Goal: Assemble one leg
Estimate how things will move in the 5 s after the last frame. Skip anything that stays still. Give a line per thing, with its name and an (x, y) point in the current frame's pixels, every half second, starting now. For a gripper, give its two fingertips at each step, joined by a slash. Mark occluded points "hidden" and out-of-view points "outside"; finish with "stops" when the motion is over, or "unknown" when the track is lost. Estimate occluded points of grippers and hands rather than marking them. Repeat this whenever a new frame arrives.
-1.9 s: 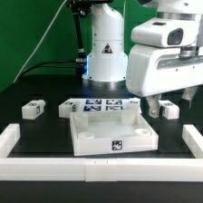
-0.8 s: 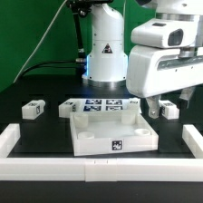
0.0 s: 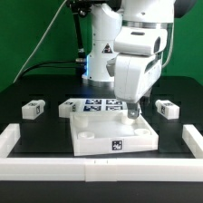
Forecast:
white square tabletop: (113, 133) (113, 133) (113, 133) (113, 133) (113, 133) (112, 133) (112, 133) (112, 134) (117, 136) (142, 143) (146, 144)
gripper: (134, 116)/(143, 106) (134, 120)/(133, 111) (134, 121)/(129, 111) (128, 120)/(121, 109) (114, 118)/(109, 107) (113, 125)/(109, 113) (112, 120)/(111, 116) (112, 119)/(111, 117) (122, 120)/(122, 119) (143, 127)/(143, 126) (152, 128)/(151, 127)

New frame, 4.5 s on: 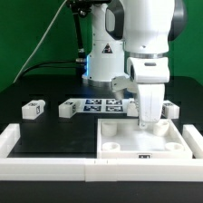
white square tabletop: (142, 143) (146, 144) (150, 144) (153, 145) stops
gripper: (143, 127)/(143, 126) (152, 128)/(151, 127) (152, 132)/(149, 124) (153, 134)/(148, 122) (157, 110)/(157, 101) (155, 109)/(160, 101) (153, 108)/(173, 103) (160, 106)/(185, 103) (156, 103)/(181, 101) (156, 105)/(180, 102) (155, 108)/(178, 105)

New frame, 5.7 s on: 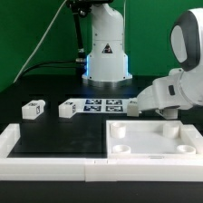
white table leg with tags: (166, 109) (166, 100) (166, 90) (167, 86) (172, 88) (179, 89) (182, 91) (180, 97) (185, 110) (189, 115) (192, 119)
gripper: (162, 108)/(172, 107) (162, 106)/(172, 105) (162, 82)/(173, 82) (165, 86)/(176, 85) (164, 85)/(176, 84) (174, 85)/(186, 84) (175, 85)/(187, 84) (170, 93)/(183, 91) (177, 106)/(190, 104) (178, 108)/(192, 106) (172, 113)/(185, 111)

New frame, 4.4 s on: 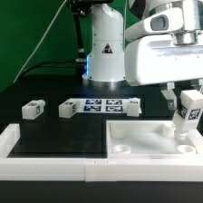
white table leg with tags: (189, 114) (191, 118) (194, 123) (194, 127) (192, 130) stops
gripper: (178, 108)/(192, 106) (173, 111)/(186, 109) (182, 118)/(196, 116) (183, 121)/(197, 119) (181, 125)/(195, 123) (174, 126)/(201, 123) (174, 120)/outside (173, 109)/outside (177, 111)/outside (177, 119)/outside (185, 118)/(200, 115)

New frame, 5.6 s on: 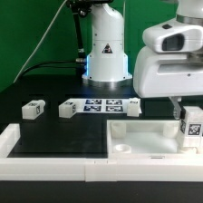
gripper: (183, 117)/(200, 116) (182, 118)/(199, 120) (186, 117)/(201, 122) (175, 119)/outside (177, 124)/outside (182, 124)/(200, 121) (182, 124)/(197, 121) (181, 123)/(199, 125) (186, 122)/outside (177, 122)/outside (176, 126)/outside

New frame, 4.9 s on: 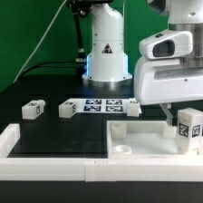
gripper: (176, 125)/outside (177, 128)/outside (184, 126)/(199, 122) (182, 124)/(200, 126) (184, 123)/(199, 127) (177, 122)/outside (178, 124)/outside (178, 129)/outside (185, 127)/(198, 124) (179, 126)/(197, 127) (181, 126)/(197, 129)

